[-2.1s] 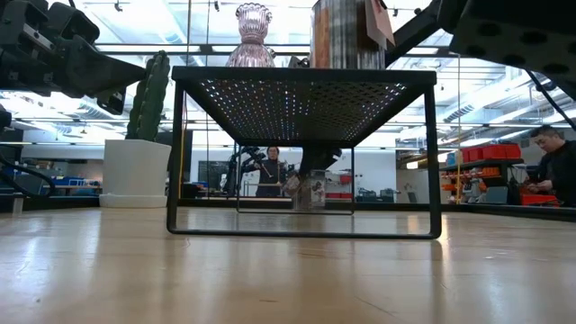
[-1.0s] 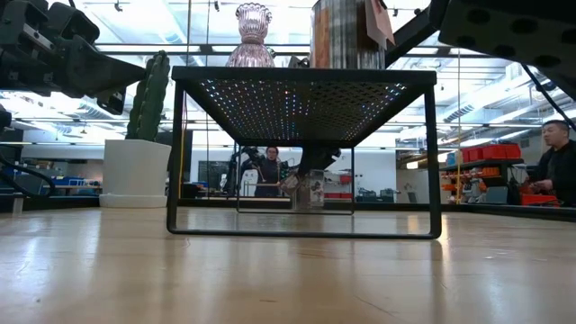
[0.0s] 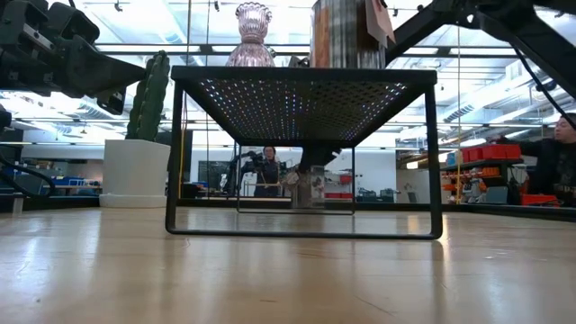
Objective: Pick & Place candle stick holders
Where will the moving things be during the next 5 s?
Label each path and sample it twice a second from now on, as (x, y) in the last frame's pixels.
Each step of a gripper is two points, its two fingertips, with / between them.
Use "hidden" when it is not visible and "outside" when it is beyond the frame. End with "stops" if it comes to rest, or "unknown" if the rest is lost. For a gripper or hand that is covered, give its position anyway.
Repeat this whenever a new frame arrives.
clear glass candle holder with tag: (309, 187) (309, 167) (311, 139) hidden hidden hidden hidden hidden hidden hidden hidden
robot's right gripper: (298, 170)/(308, 173) (299, 150)/(308, 154) (303, 119)/(312, 124) (314, 92)/(324, 98) (320, 82)/(329, 89) (316, 77)/(323, 85) (312, 73)/(319, 82) (313, 73)/(319, 82) (318, 75)/(321, 84) (325, 58)/(325, 70) (356, 37)/(350, 55)

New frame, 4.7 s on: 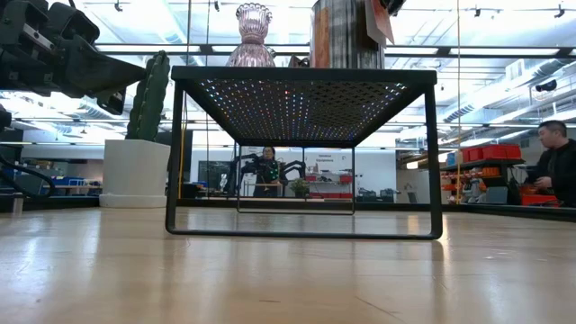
robot's right gripper: (333, 41)/(331, 56) (363, 31)/(357, 50) (348, 20)/(344, 41) (332, 49)/(330, 66) (329, 73)/(328, 87) (325, 83)/(324, 97) (325, 83)/(324, 97) (323, 80)/(322, 95) (326, 81)/(324, 97) (331, 67)/(328, 84) (328, 47)/(325, 65)

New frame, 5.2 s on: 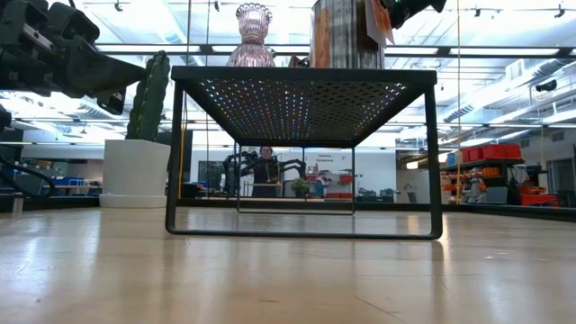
robot's right gripper: (326, 40)/(323, 59) (318, 24)/(315, 43) (316, 25)/(317, 44) outside/(341, 13) (408, 24)/(405, 28) (429, 42)/(429, 42) (445, 52)/(445, 53) (456, 61)/(456, 61) (462, 58)/(462, 59) (467, 68)/(467, 68) (469, 67)/(469, 67)

